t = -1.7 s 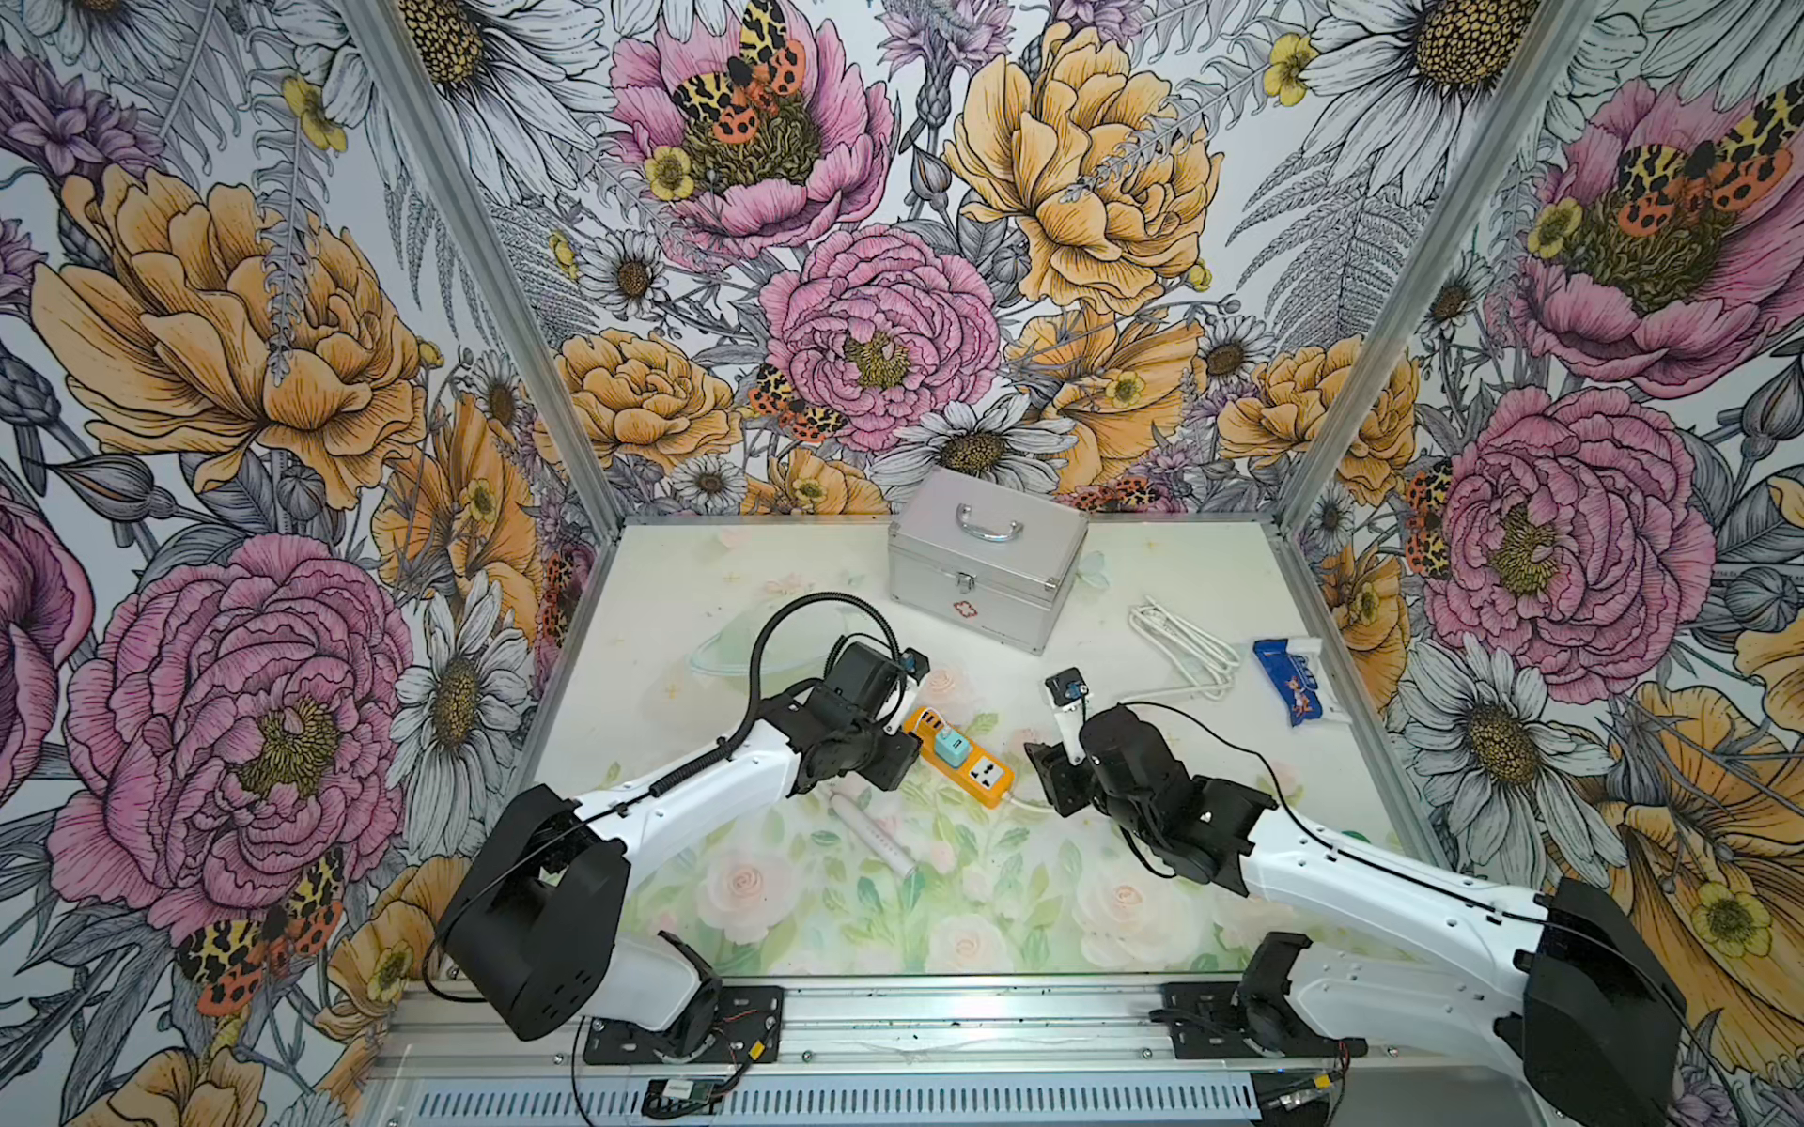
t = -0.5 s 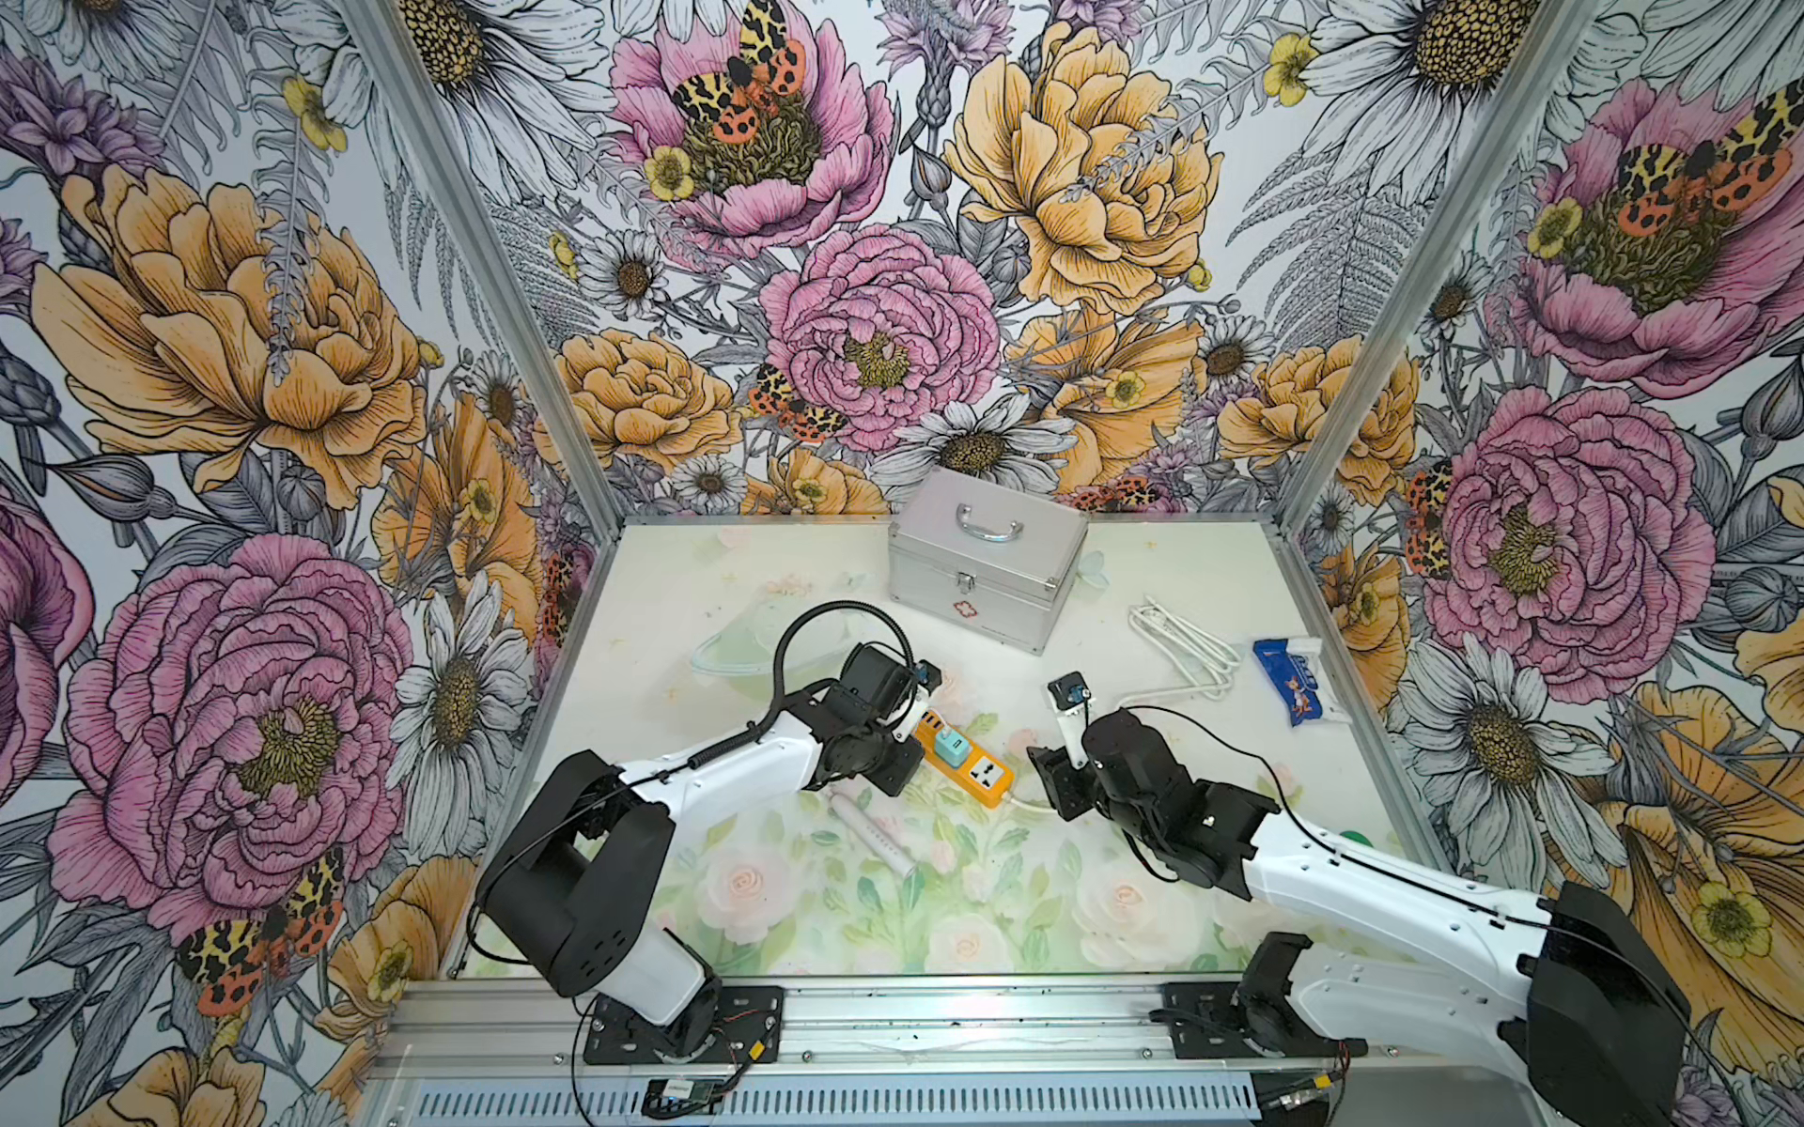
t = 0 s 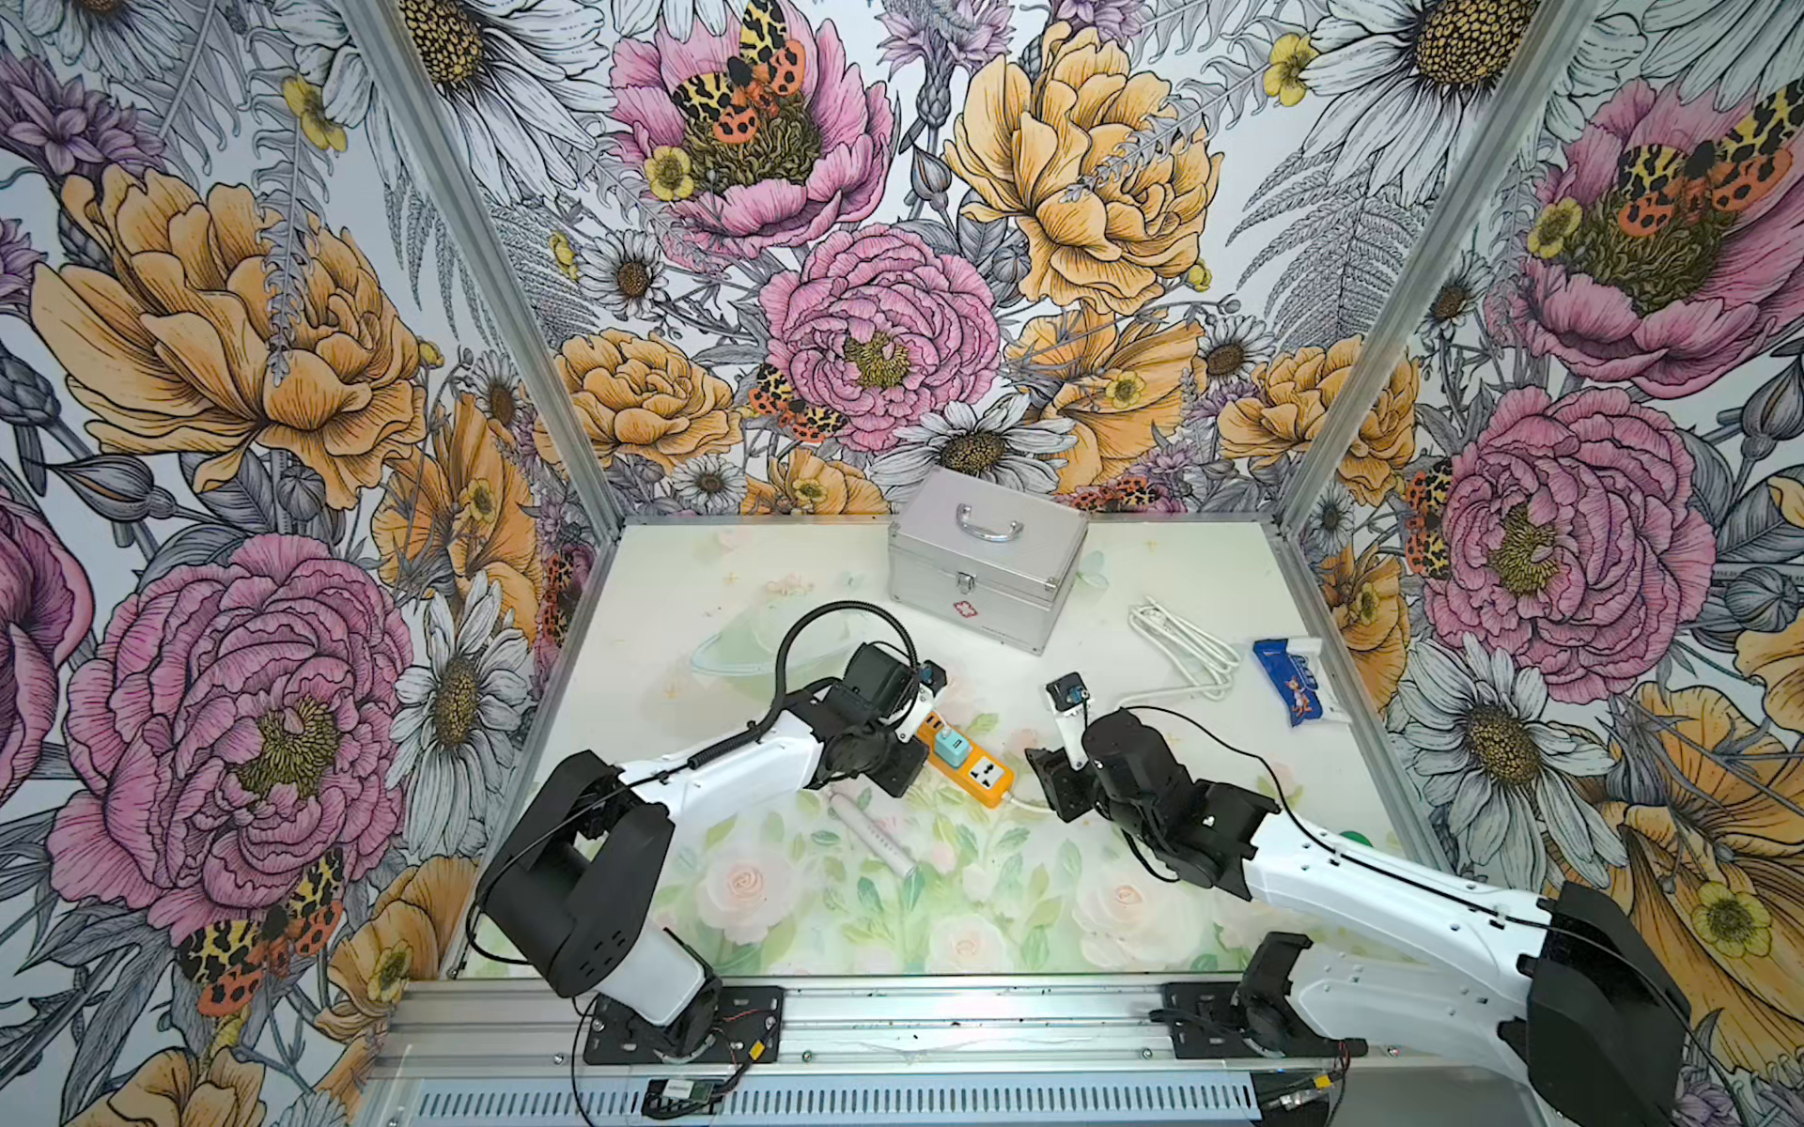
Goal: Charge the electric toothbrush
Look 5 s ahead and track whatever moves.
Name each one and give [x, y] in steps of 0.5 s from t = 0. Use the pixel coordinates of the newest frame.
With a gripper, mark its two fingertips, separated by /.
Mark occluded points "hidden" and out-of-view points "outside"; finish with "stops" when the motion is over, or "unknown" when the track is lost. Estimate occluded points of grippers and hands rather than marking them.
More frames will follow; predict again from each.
robot's left gripper: [910, 757]/[917, 762] [946, 740]/[951, 743] [934, 734]/[971, 759] [888, 705]/[949, 736] [837, 676]/[906, 687] [842, 667]/[910, 677] [845, 663]/[912, 673] [845, 658]/[913, 667] [849, 654]/[916, 664] [874, 666]/[937, 693] [871, 672]/[935, 708]
robot's right gripper: [1029, 752]/[1064, 734] [1024, 757]/[1057, 739] [1021, 760]/[1052, 742] [998, 770]/[1023, 753] [941, 796]/[958, 773] [912, 781]/[925, 761] [906, 767]/[917, 750] [905, 758]/[910, 750] [907, 753]/[909, 751] [927, 746]/[929, 744] [933, 770]/[934, 768]

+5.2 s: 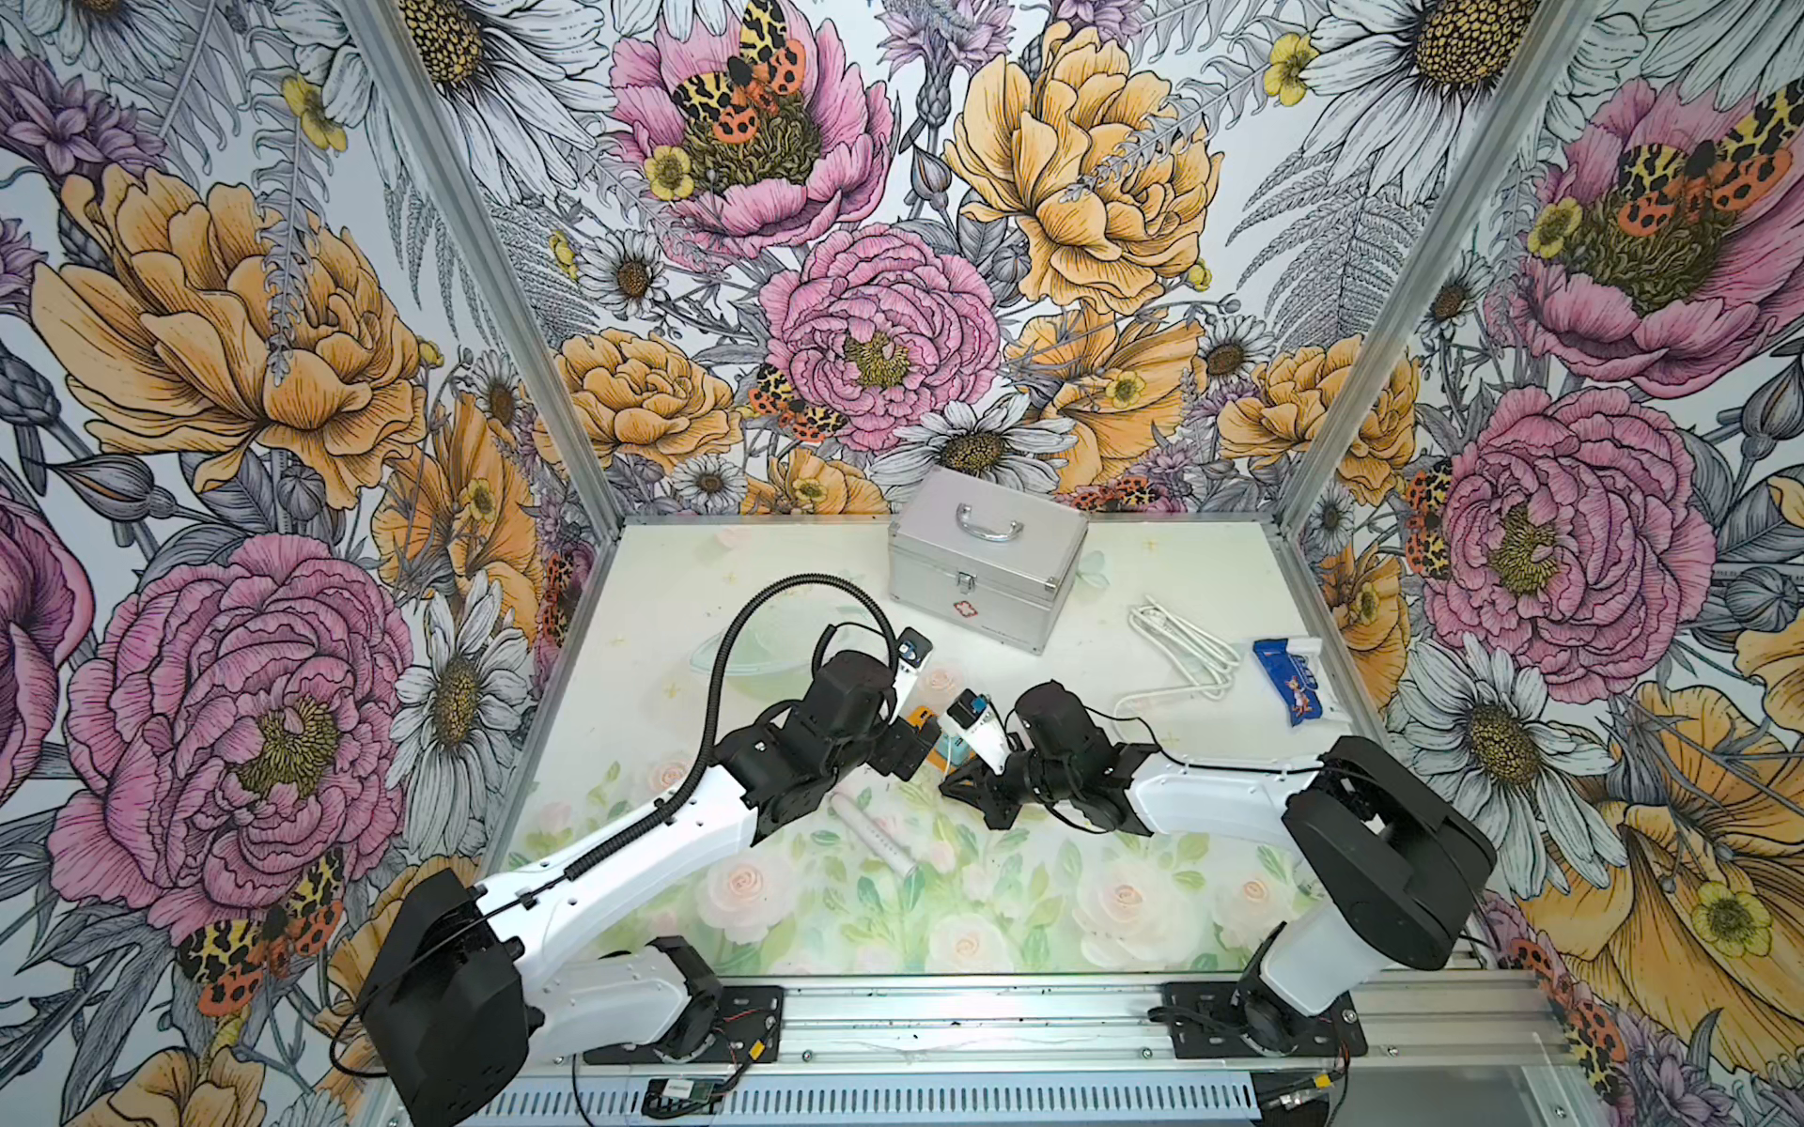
robot's left gripper: [871, 675]/[933, 724] [902, 717]/[944, 785] [899, 774]/[916, 852] [871, 791]/[885, 869] [877, 809]/[886, 880] [888, 804]/[897, 860] [906, 814]/[912, 852] [908, 822]/[911, 841] [915, 754]/[922, 773] [907, 741]/[916, 760] [908, 720]/[919, 738]
robot's right gripper: [943, 786]/[944, 784] [955, 756]/[956, 755] [961, 747]/[962, 746] [961, 747]/[962, 745] [961, 746]/[962, 744] [965, 743]/[966, 741] [967, 742]/[968, 740] [967, 741]/[969, 740] [960, 735]/[961, 734] [957, 717]/[958, 716] [950, 695]/[952, 694]

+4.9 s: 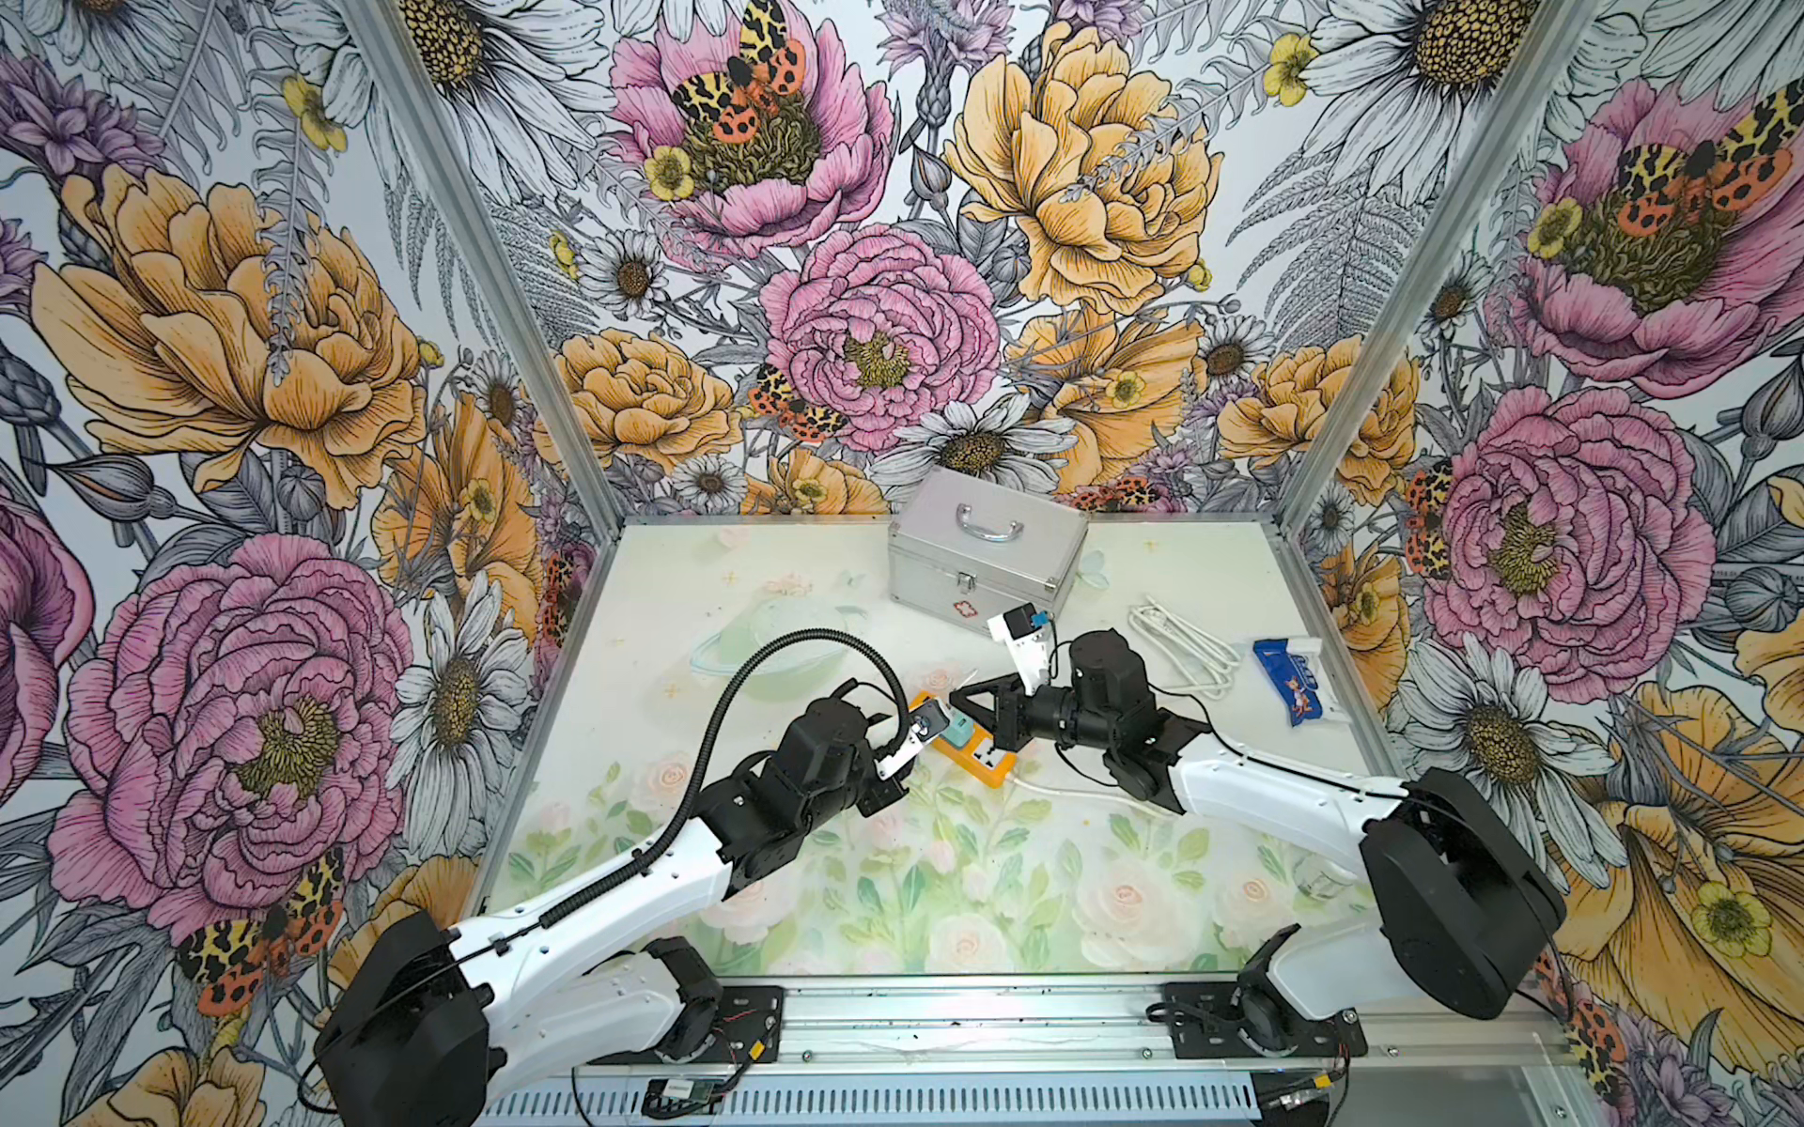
robot's left gripper: [905, 721]/[916, 739] [924, 720]/[934, 737] [919, 709]/[931, 727] [919, 708]/[931, 725] [917, 707]/[929, 724] [918, 707]/[930, 723] [918, 703]/[931, 719] [916, 699]/[929, 714] [917, 691]/[930, 707] [917, 680]/[932, 694] [914, 676]/[928, 691]

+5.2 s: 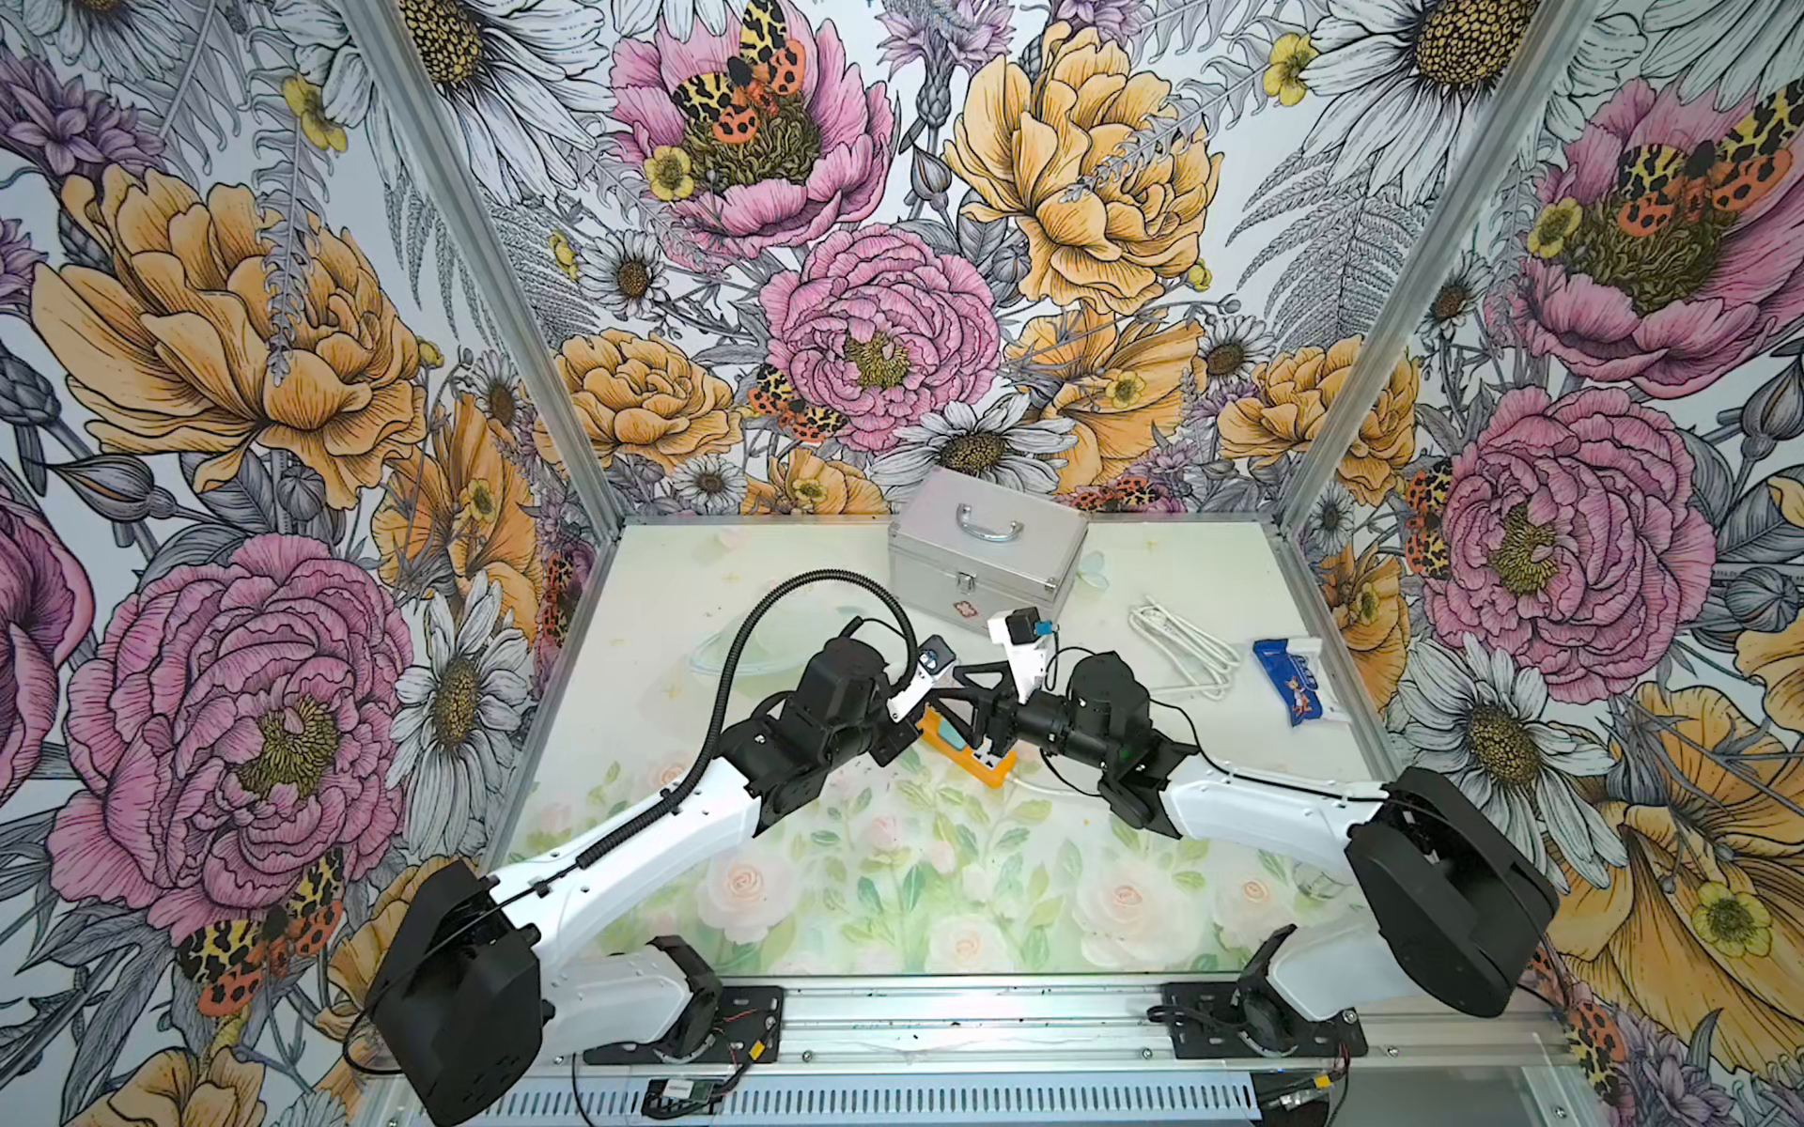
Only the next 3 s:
robot's left gripper: [910, 676]/[923, 692] [917, 720]/[926, 737] [946, 772]/[950, 790] [951, 747]/[968, 819] [829, 640]/[893, 688] [700, 659]/[778, 667] [701, 661]/[770, 664]
robot's right gripper: [927, 695]/[952, 675] [999, 690]/[1048, 676] [1055, 683]/[1118, 692] [1076, 676]/[1142, 681] [1184, 663]/[1260, 676] stops

